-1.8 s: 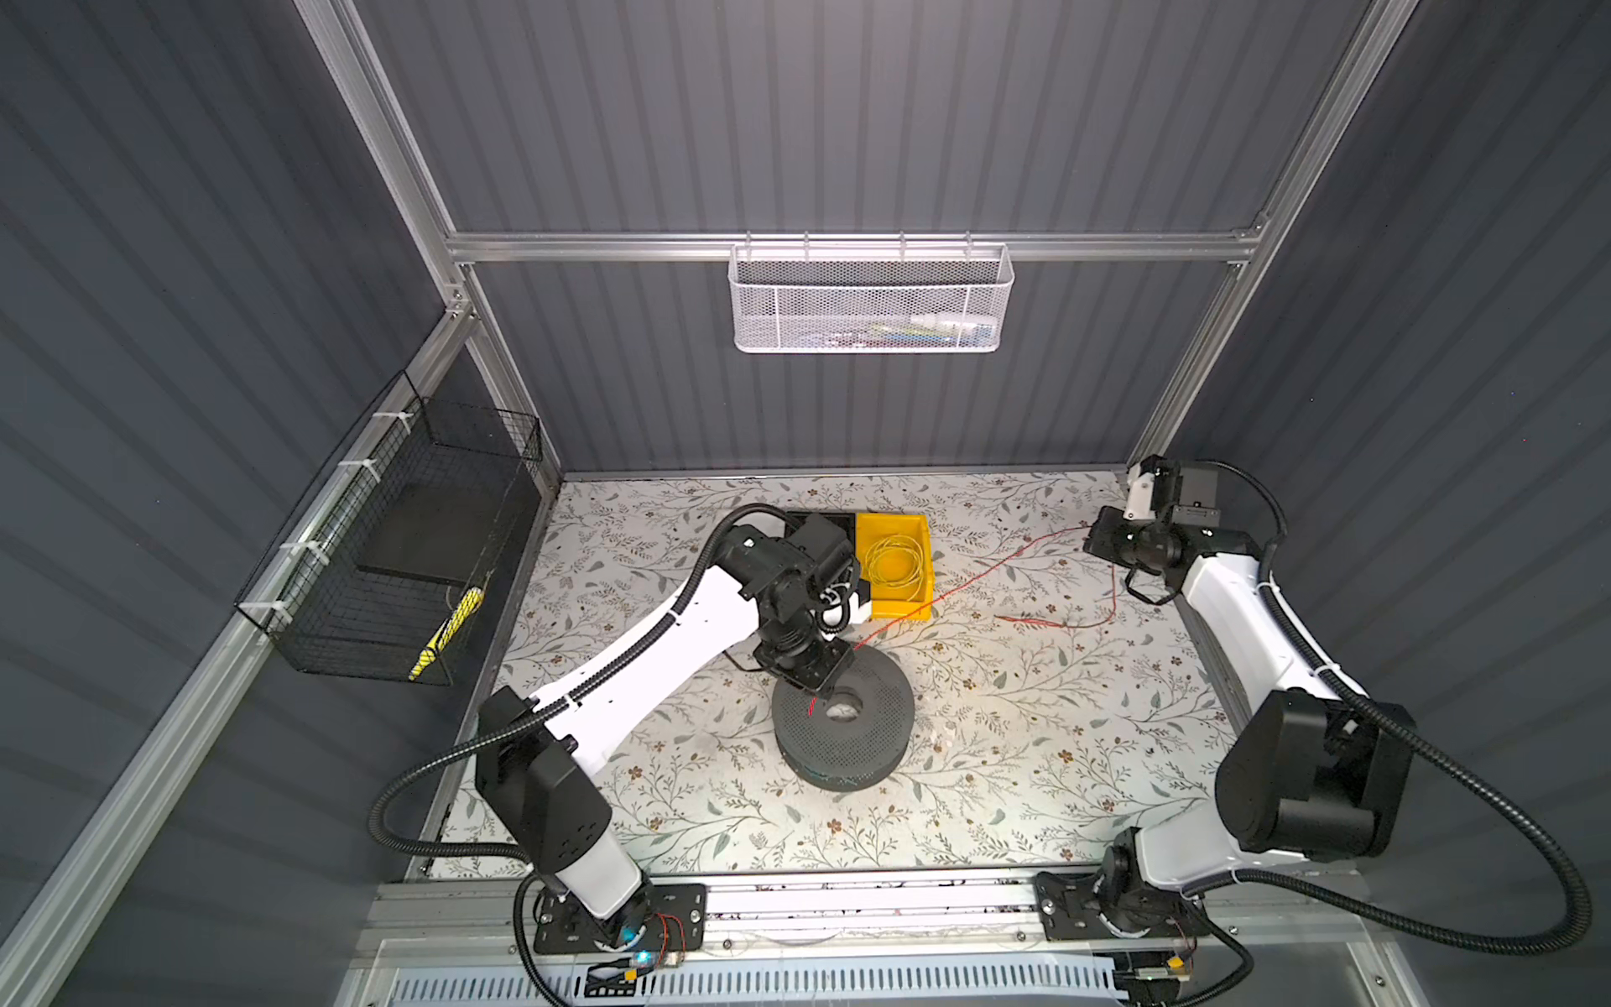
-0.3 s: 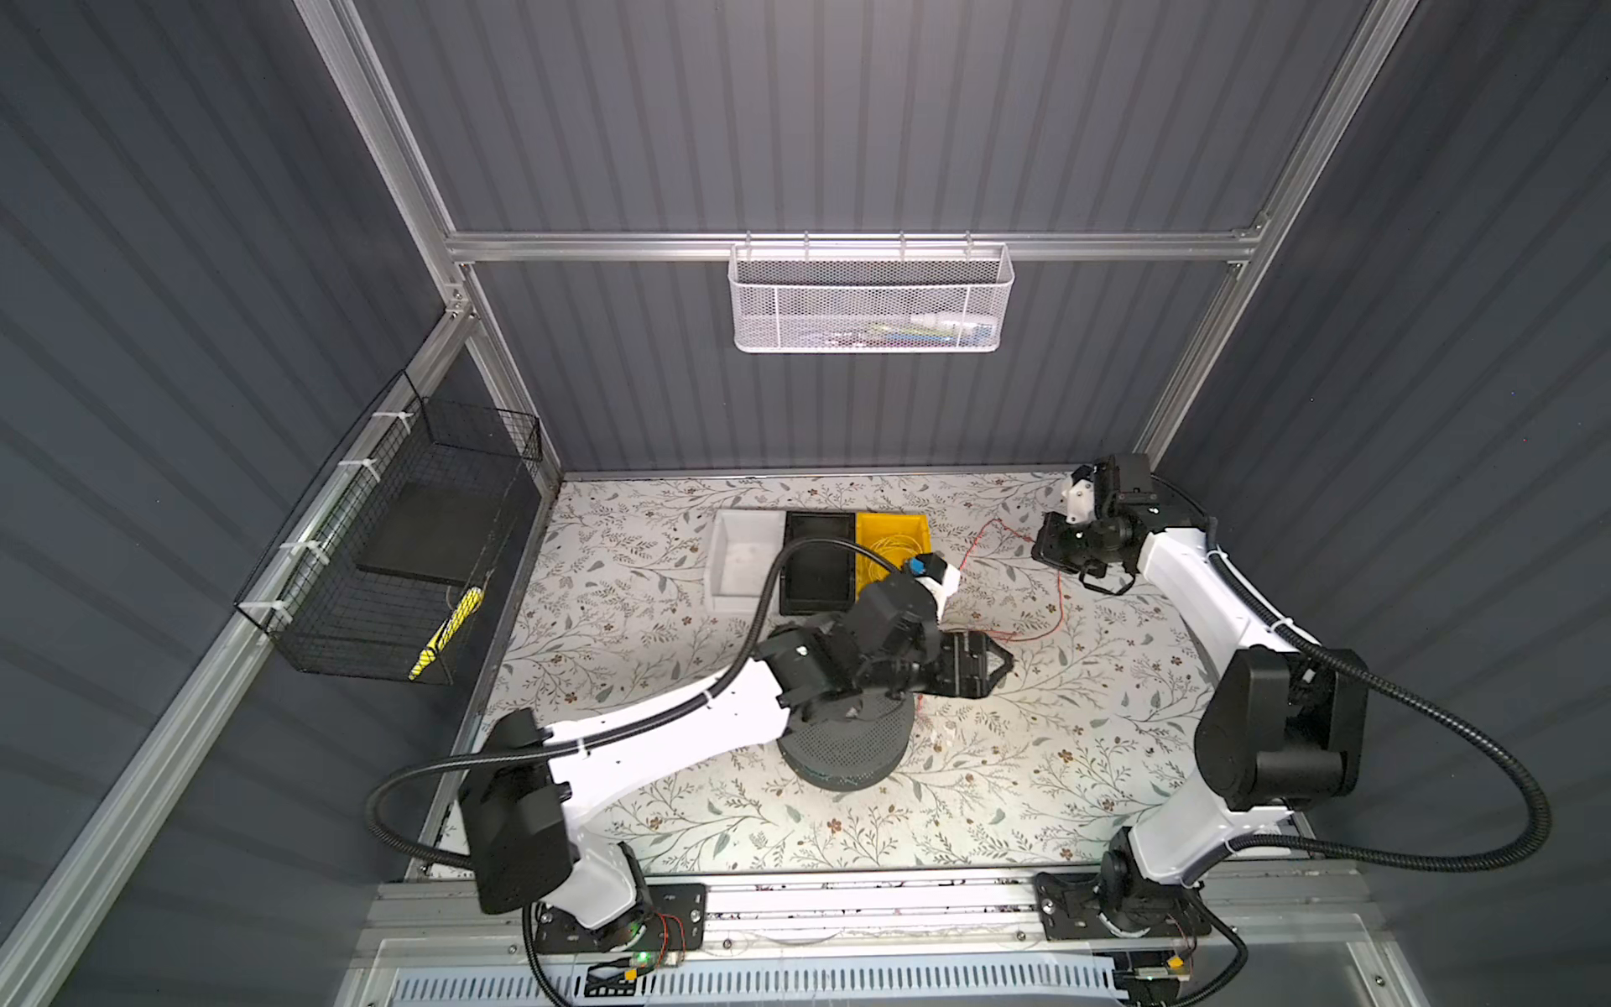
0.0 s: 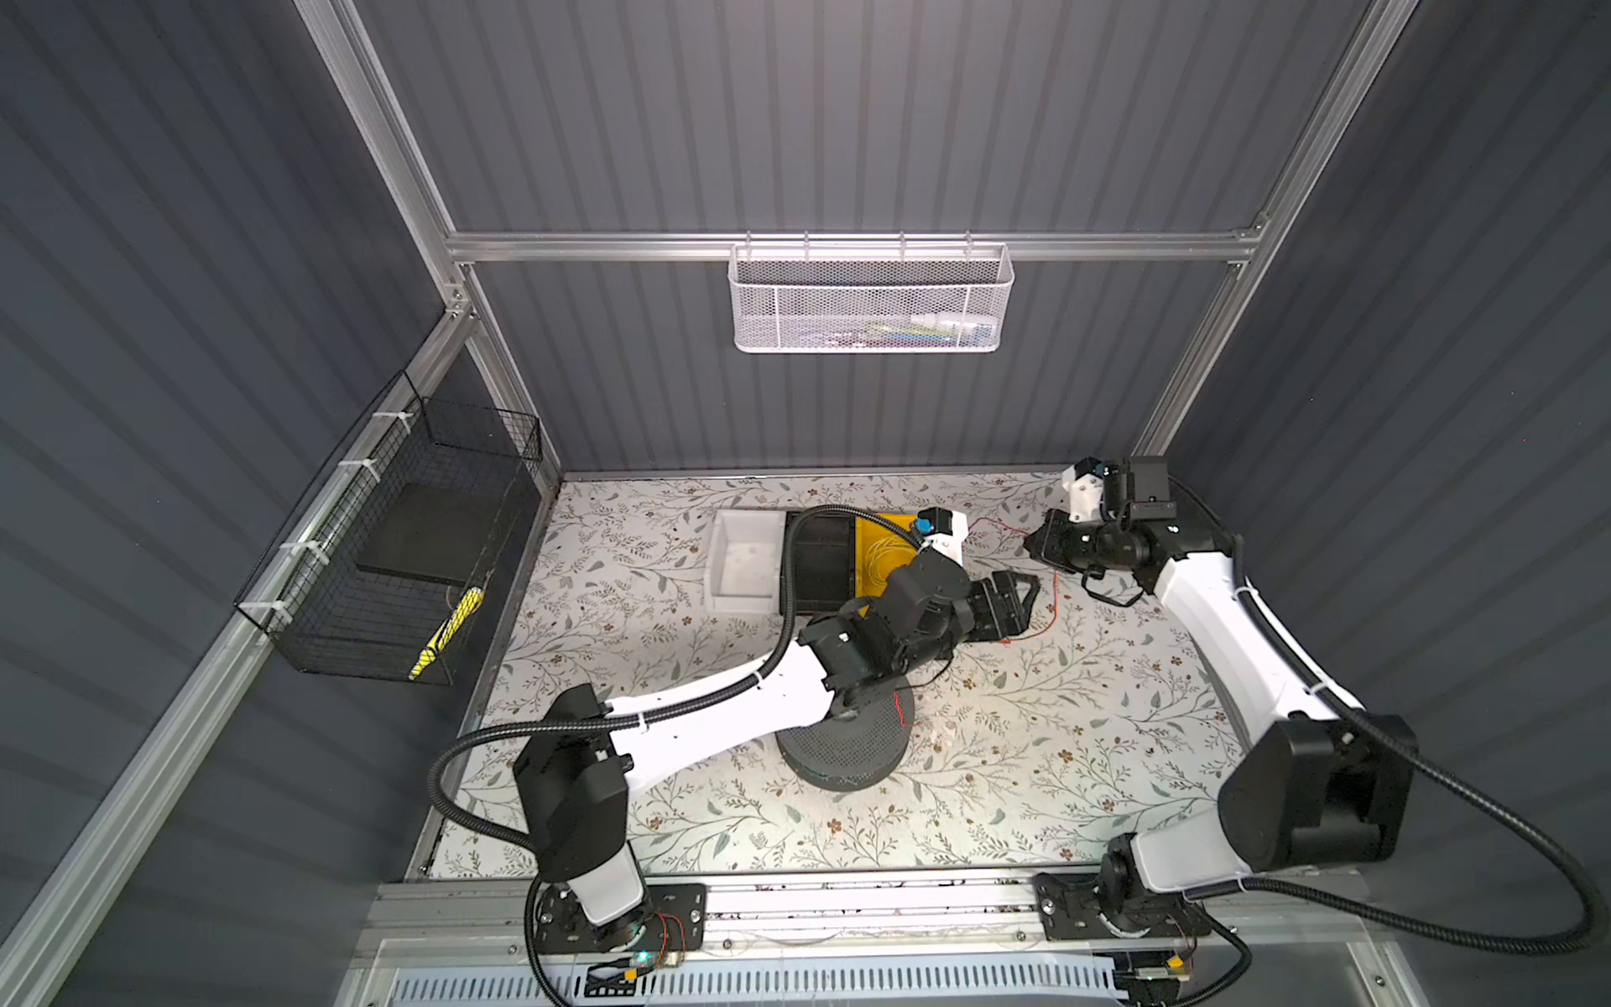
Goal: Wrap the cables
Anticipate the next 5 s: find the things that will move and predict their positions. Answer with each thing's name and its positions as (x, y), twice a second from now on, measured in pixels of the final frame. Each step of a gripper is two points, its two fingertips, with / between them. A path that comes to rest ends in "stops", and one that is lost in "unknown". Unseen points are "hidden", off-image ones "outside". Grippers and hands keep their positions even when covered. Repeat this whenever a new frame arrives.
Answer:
thin red cable: (989, 594) (977, 594) (969, 503) (959, 517) (951, 528) (948, 523) (945, 518) (940, 516) (940, 513) (938, 516) (935, 526)
robot's left gripper: (985, 587)/(1035, 581) (954, 539)/(999, 525) (963, 516)/(1005, 503) (988, 523)/(1020, 514) (1007, 510)/(1007, 510) (993, 476)/(994, 476) (1013, 462)/(1014, 462) (1020, 461)/(1021, 461) (1019, 463)/(1019, 463) (1017, 462)/(1017, 462) (998, 469)/(999, 469)
robot's right gripper: (1027, 542)/(1027, 542) (1026, 555)/(1026, 555) (1001, 577)/(1001, 577) (990, 573)/(990, 573) (985, 566)/(1000, 569) (1020, 555)/(1048, 555) (970, 642)/(983, 659) (942, 623)/(949, 636) (917, 628)/(924, 636) (912, 629)/(919, 636) (927, 650)/(935, 660)

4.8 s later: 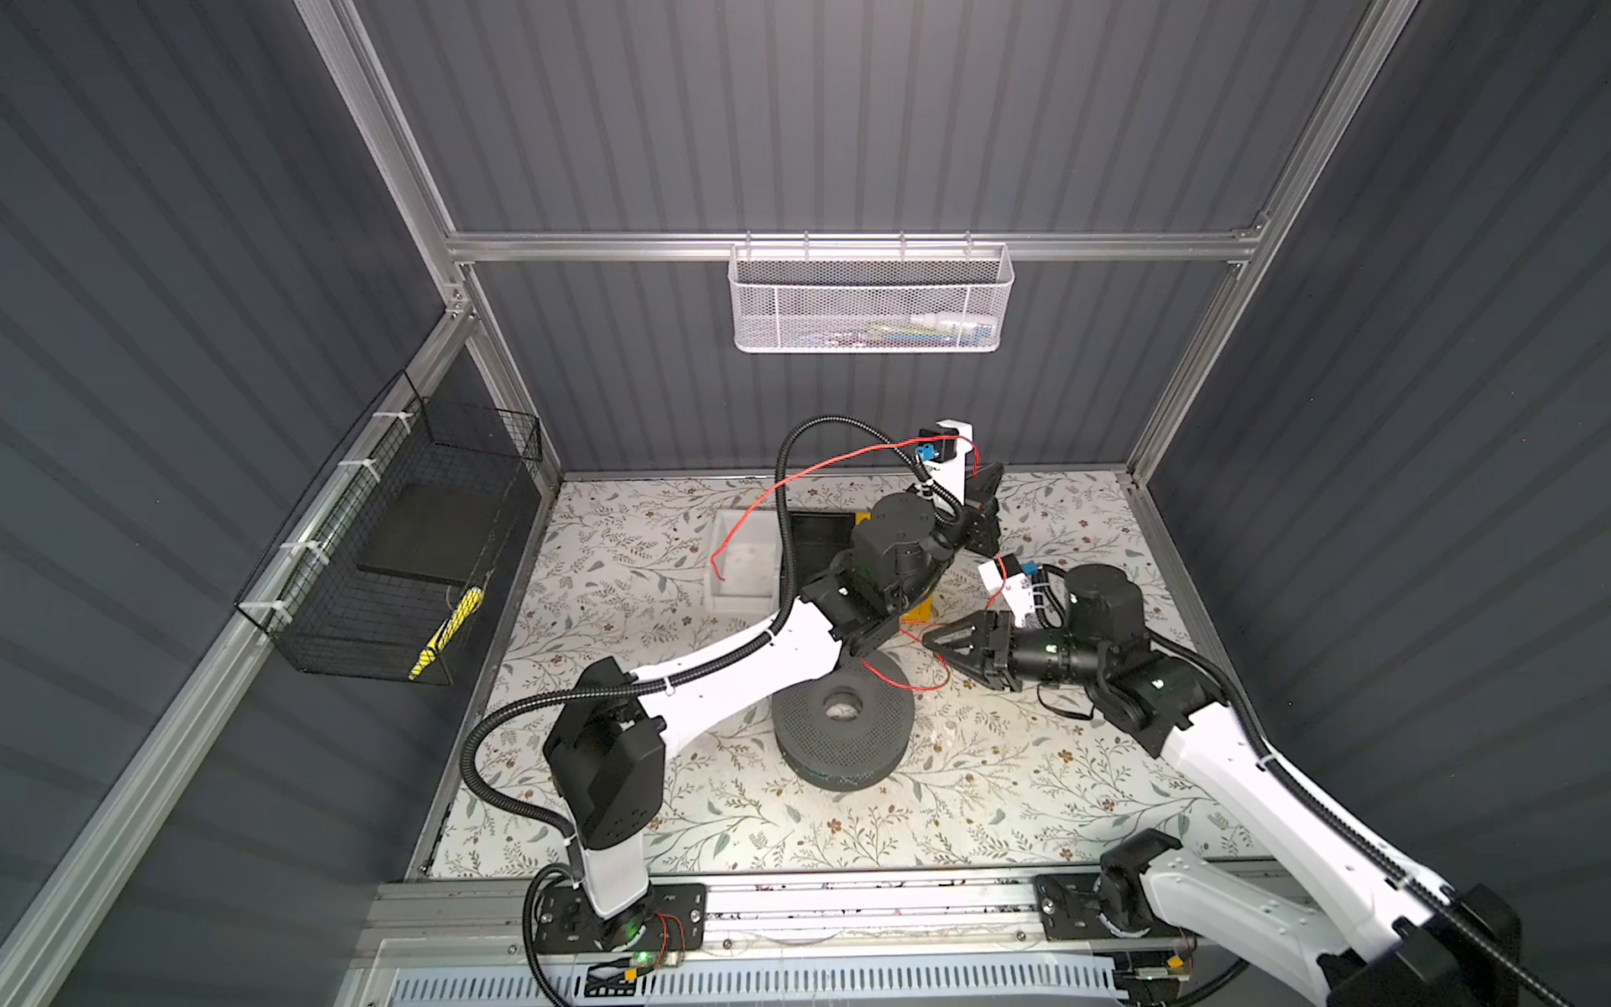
thin red cable: (936, 526) (933, 527) (930, 528) (926, 529) (922, 526) (919, 524) (916, 524) (906, 524) (841, 519) (891, 481) (918, 477)
robot's left gripper: (1002, 468)/(1003, 468) (996, 468)/(997, 468) (989, 466)/(990, 466) (985, 466)/(985, 466) (970, 461)/(971, 461) (969, 456)/(970, 456) (971, 457)/(972, 457) (965, 458)/(965, 458) (809, 401)/(810, 401) (776, 419)/(776, 419) (754, 482)/(755, 482)
robot's right gripper: (923, 641)/(933, 651) (920, 637)/(927, 648) (901, 633)/(906, 639) (904, 641)/(906, 644) (923, 661)/(923, 661) (915, 633)/(925, 646) (885, 635)/(891, 643) (907, 650)/(907, 650) (1026, 654)/(1026, 654) (1087, 619)/(1087, 620) (1121, 604)/(1122, 605)

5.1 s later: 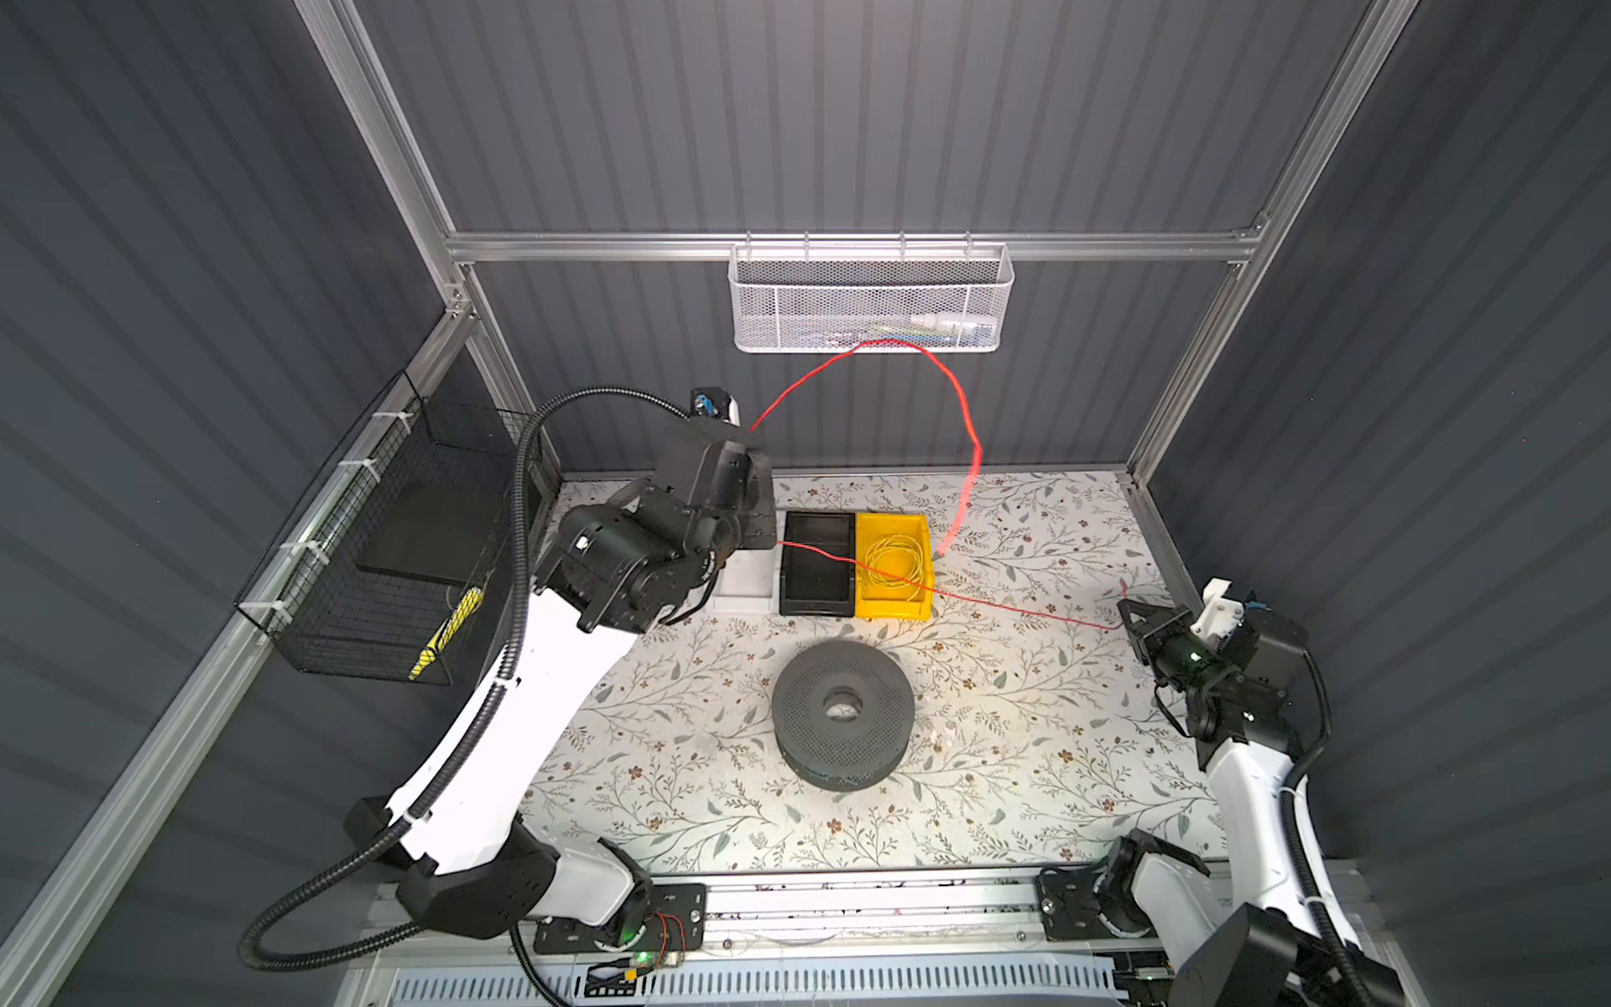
thin red cable: (906, 483) (822, 538) (781, 553) (769, 550) (772, 561) (785, 574) (826, 574) (843, 559) (868, 554) (872, 562) (874, 568)
robot's left gripper: (742, 491)/(742, 491) (708, 551)/(709, 551) (694, 563)/(695, 563) (697, 580)/(698, 580) (708, 578)/(709, 577) (668, 570)/(668, 570) (730, 585)/(731, 585) (769, 590)/(769, 590) (796, 606)/(796, 606) (807, 604)/(808, 604) (800, 625)/(830, 605)
robot's right gripper: (1126, 605)/(1126, 606) (1113, 606)/(1113, 607) (1120, 573)/(1120, 574) (1128, 553)/(1128, 553) (1132, 562)/(1132, 563) (1117, 542)/(1126, 563) (976, 514)/(989, 528) (842, 510)/(854, 523) (768, 503)/(782, 515) (764, 510)/(764, 511) (768, 530)/(769, 530)

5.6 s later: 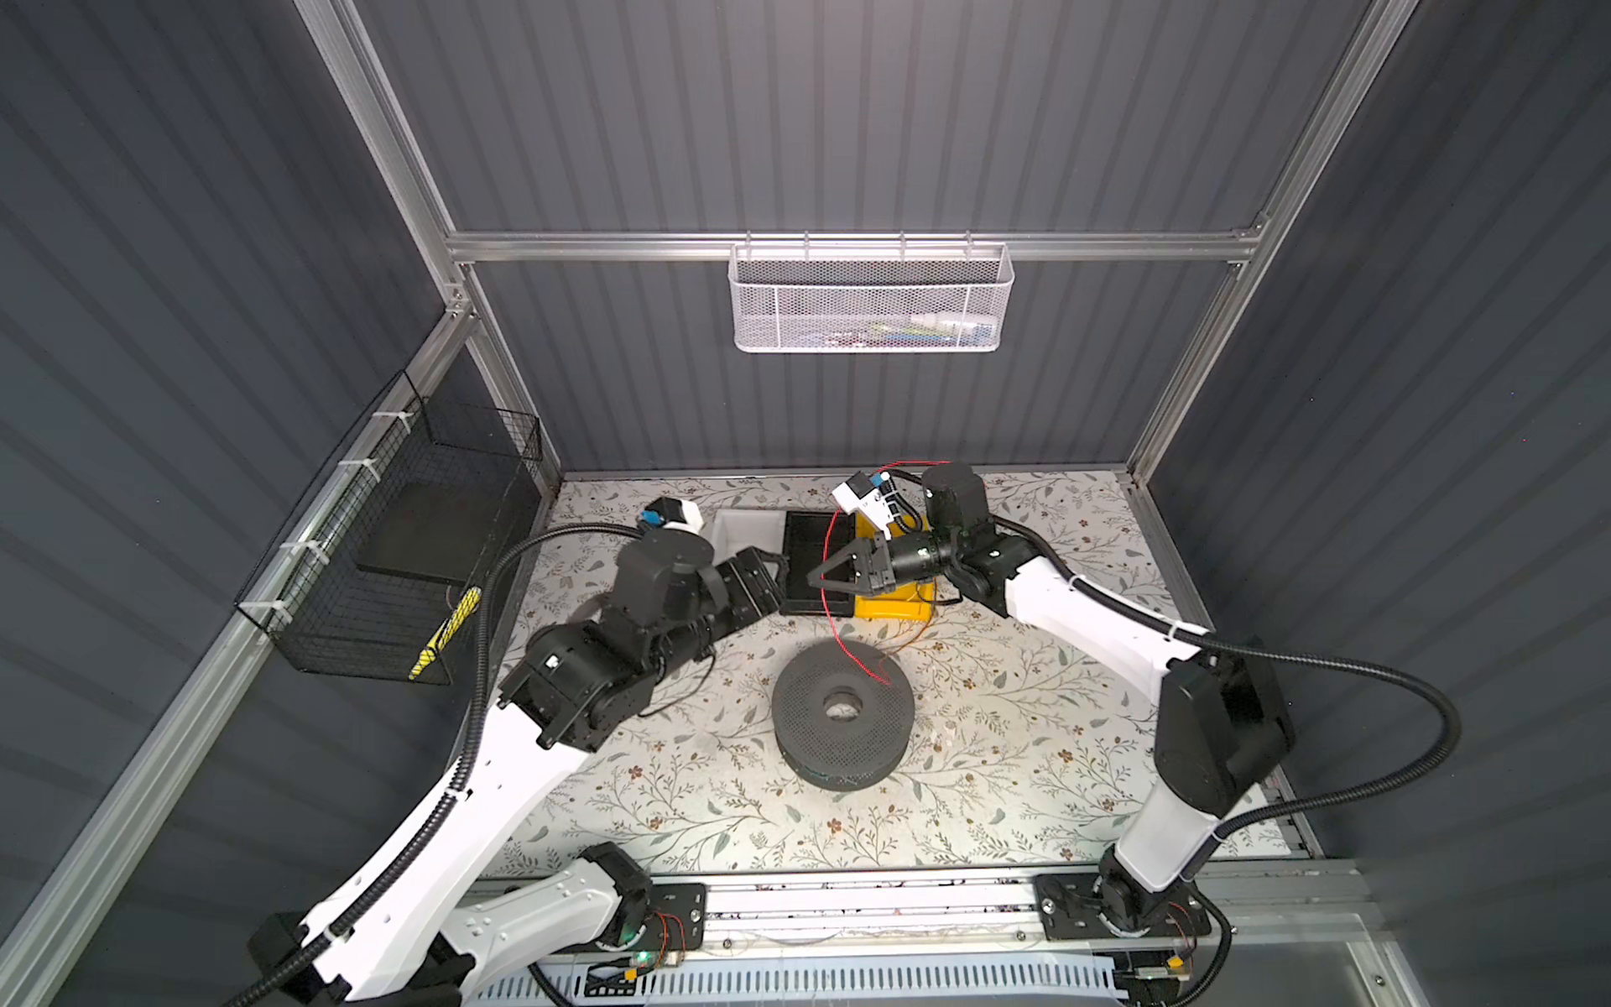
thin red cable: (876, 574) (916, 619) (901, 655) (896, 662) (885, 666) (873, 669) (876, 705) (881, 697) (901, 685) (915, 690) (929, 696)
robot's left gripper: (735, 587)/(781, 562) (784, 528)/(806, 506) (856, 509)/(874, 503) (873, 538)/(886, 536) (875, 530)/(875, 530) (793, 516)/(794, 516) (753, 604)/(753, 603) (761, 611)/(762, 611) (786, 618)/(787, 618) (787, 621)/(788, 621) (724, 644)/(765, 619)
robot's right gripper: (811, 582)/(811, 582) (850, 677)/(850, 677) (841, 718)/(841, 718) (837, 727)/(837, 727) (835, 728)/(835, 728) (862, 706)/(862, 705) (878, 736)/(880, 733) (845, 710)/(856, 689) (805, 695)/(817, 674) (805, 677)/(805, 676) (834, 702)/(834, 702)

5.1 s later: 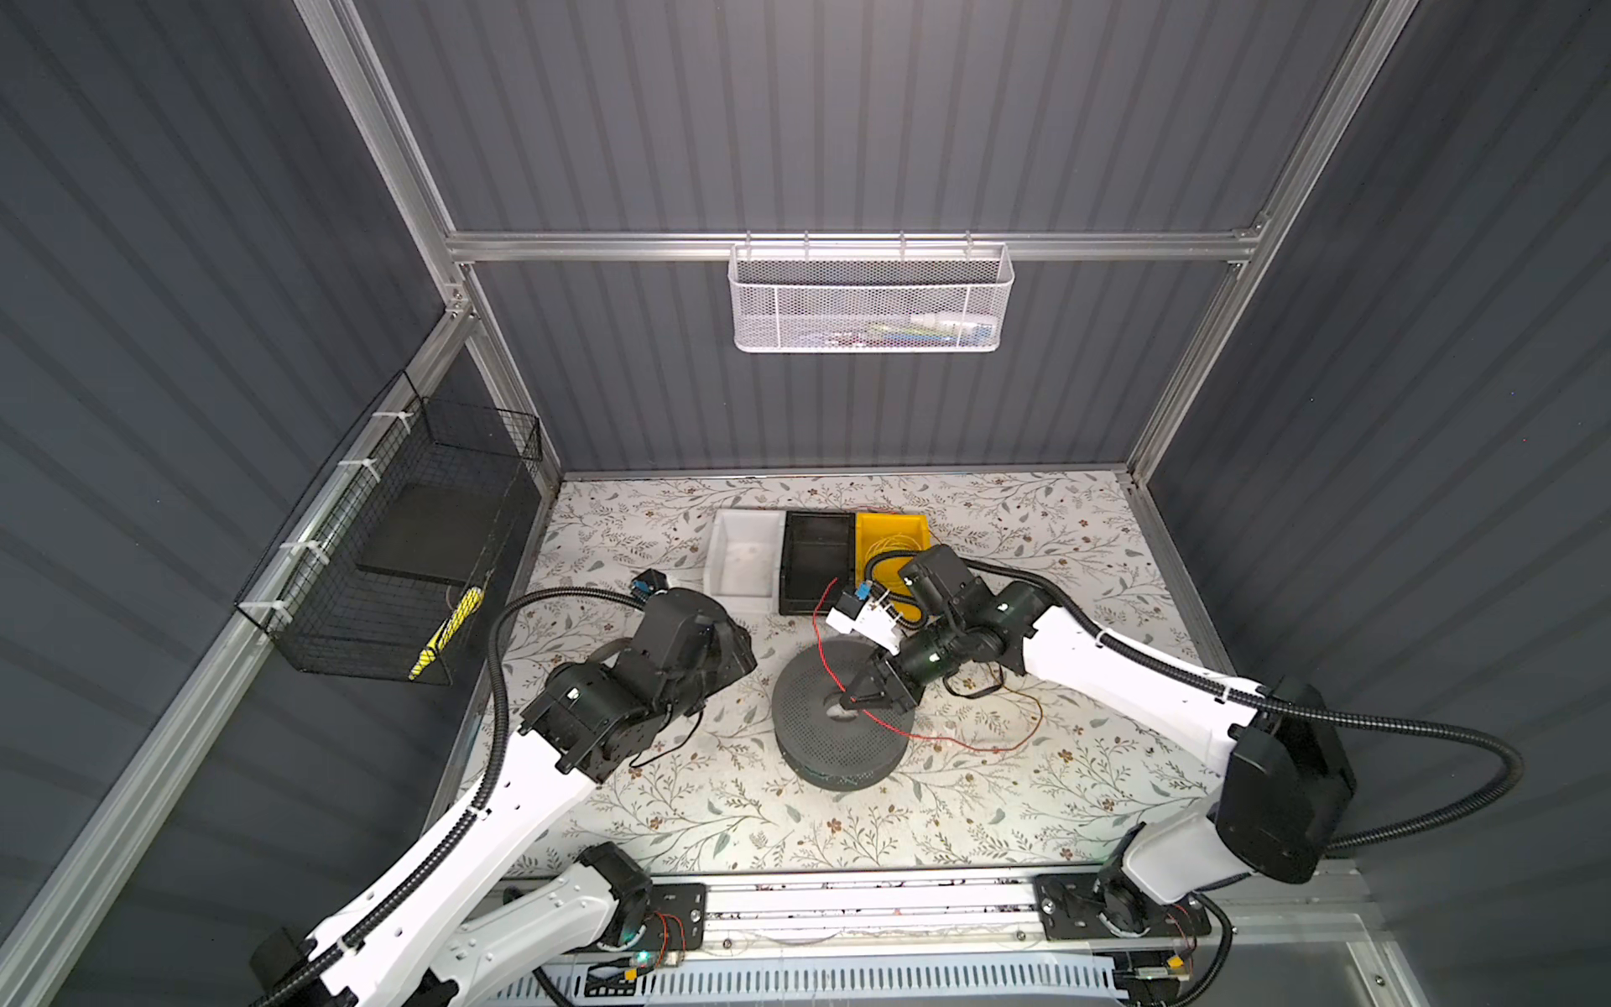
thin red cable: (931, 697) (940, 699) (943, 700) (946, 699) (951, 695) (961, 695) (968, 695) (958, 697) (942, 698) stops
grey spool: (841, 712) (841, 712) (843, 710) (845, 706) (832, 687) (817, 675) (805, 665) stops
robot's left gripper: (708, 659)/(747, 637) (762, 744)/(793, 727) (781, 731)/(803, 717) (814, 709)/(816, 707) (800, 655)/(801, 654) (813, 642)/(815, 642) (821, 655)/(845, 652) (791, 631)/(836, 621) (774, 610)/(816, 605) (796, 617)/(829, 615) (808, 623)/(813, 623)
robot's right gripper: (842, 702)/(842, 702) (855, 714)/(855, 714) (852, 713)/(852, 713) (851, 712)/(851, 712) (863, 699)/(863, 699) (879, 696)/(879, 695) (886, 706)/(886, 706) (868, 706)/(868, 705) (846, 711)/(846, 710) (833, 717)/(833, 716) (831, 719)/(831, 719)

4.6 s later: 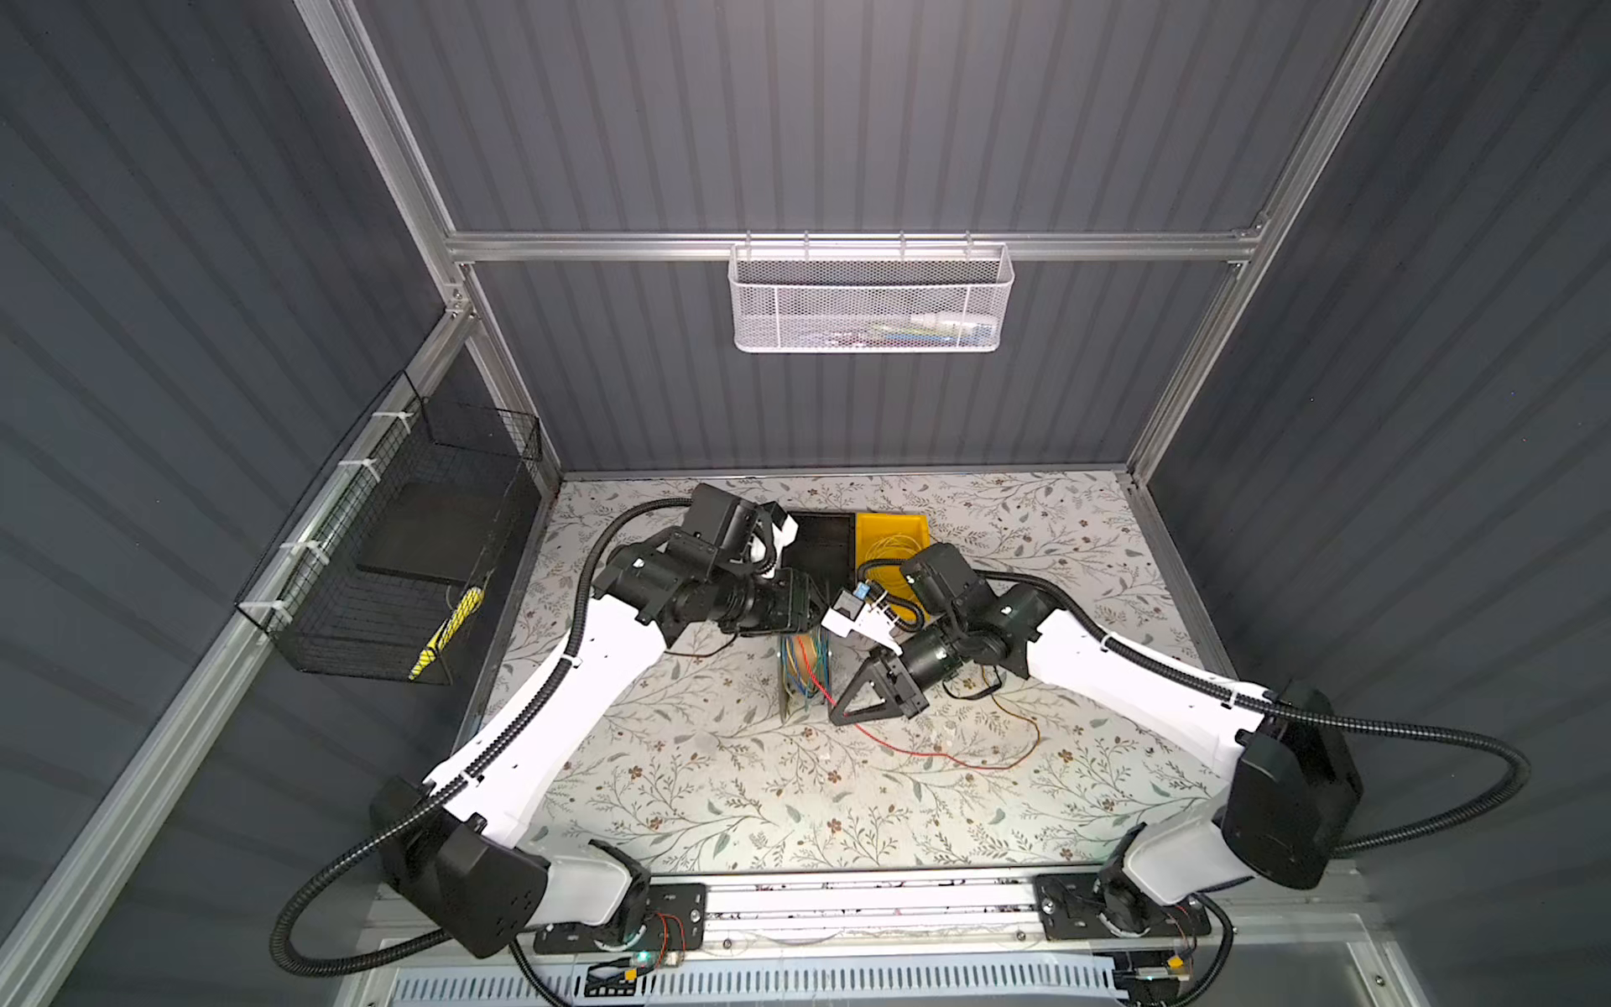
robot's left gripper: (798, 616)/(829, 614) (805, 620)/(806, 620) (777, 605)/(778, 605) (763, 596)/(794, 582) (749, 613)/(787, 604) (766, 629)/(806, 625) (774, 630)/(804, 628) (776, 623)/(799, 622) (781, 625)/(795, 625) stops

